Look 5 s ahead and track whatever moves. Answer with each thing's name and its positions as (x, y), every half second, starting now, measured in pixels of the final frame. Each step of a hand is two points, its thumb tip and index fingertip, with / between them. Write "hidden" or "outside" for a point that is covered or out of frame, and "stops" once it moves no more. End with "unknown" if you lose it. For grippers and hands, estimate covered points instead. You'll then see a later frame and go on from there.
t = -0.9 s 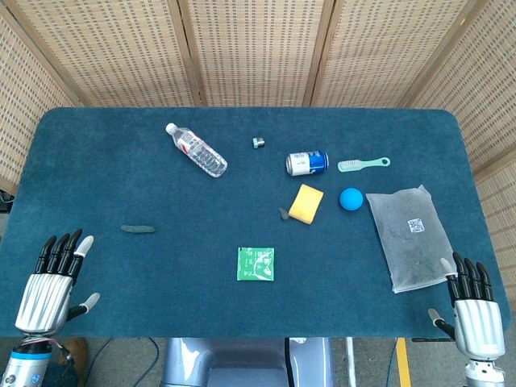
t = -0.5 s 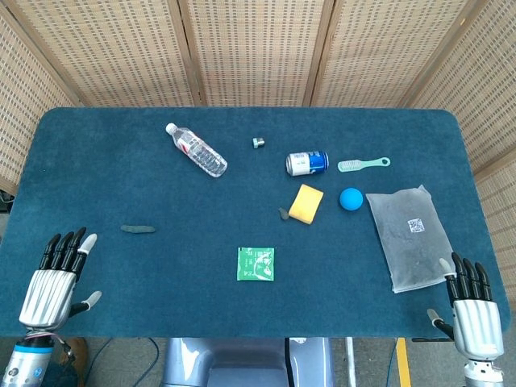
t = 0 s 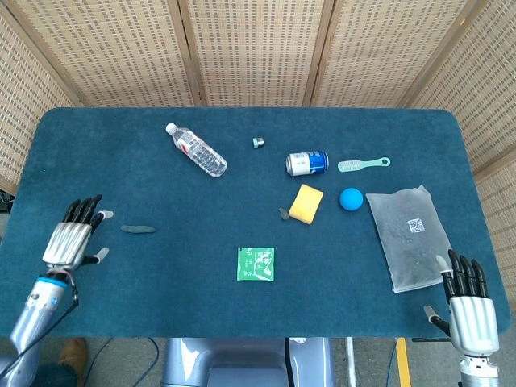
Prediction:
dark grey plasticine strip: (138, 229) (138, 229) (138, 229) (138, 229) (138, 229) (137, 229) (137, 227) (151, 226) (192, 232) (251, 240) (286, 242)
left robot hand: (107, 249)/(112, 214) (120, 236)/(123, 217) (124, 234)/(126, 222) (128, 233)/(130, 223) (131, 233)/(132, 224) (129, 232)/(131, 224) (129, 230)/(131, 223) (143, 230)/(144, 222) (184, 235)/(188, 227) (242, 243)/(248, 235) (277, 245)/(283, 237)
right robot hand: (426, 307)/(438, 256) (425, 306)/(436, 256) (426, 305)/(437, 254) (426, 305)/(437, 254) (426, 306)/(438, 255) (425, 306)/(437, 255) (425, 306)/(437, 255) (417, 306)/(426, 255) (391, 292)/(390, 243) (351, 273)/(344, 236) (317, 256)/(311, 235)

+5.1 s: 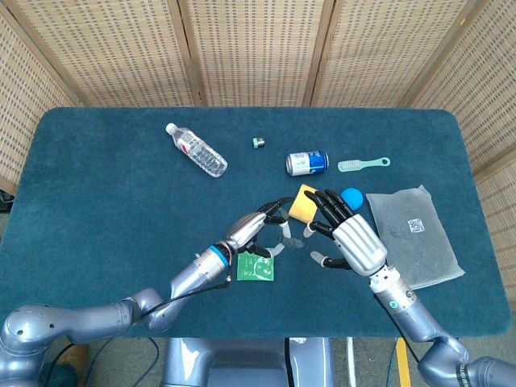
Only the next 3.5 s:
dark grey plasticine strip: (292, 242) (297, 244) (300, 245) (298, 242) (298, 243) (297, 242) (299, 238) (307, 227)
left robot hand: (283, 245)/(289, 237) (287, 246)/(293, 238) (292, 249)/(296, 240) (289, 245)/(293, 237) (289, 246)/(293, 238) (289, 246)/(293, 238) (283, 242)/(286, 235) (259, 231)/(263, 229)
right robot hand: (311, 253)/(305, 235) (303, 252)/(299, 239) (298, 251)/(294, 239) (304, 248)/(299, 239) (302, 248)/(298, 239) (305, 245)/(298, 238) (309, 240)/(301, 233) (317, 231)/(312, 223)

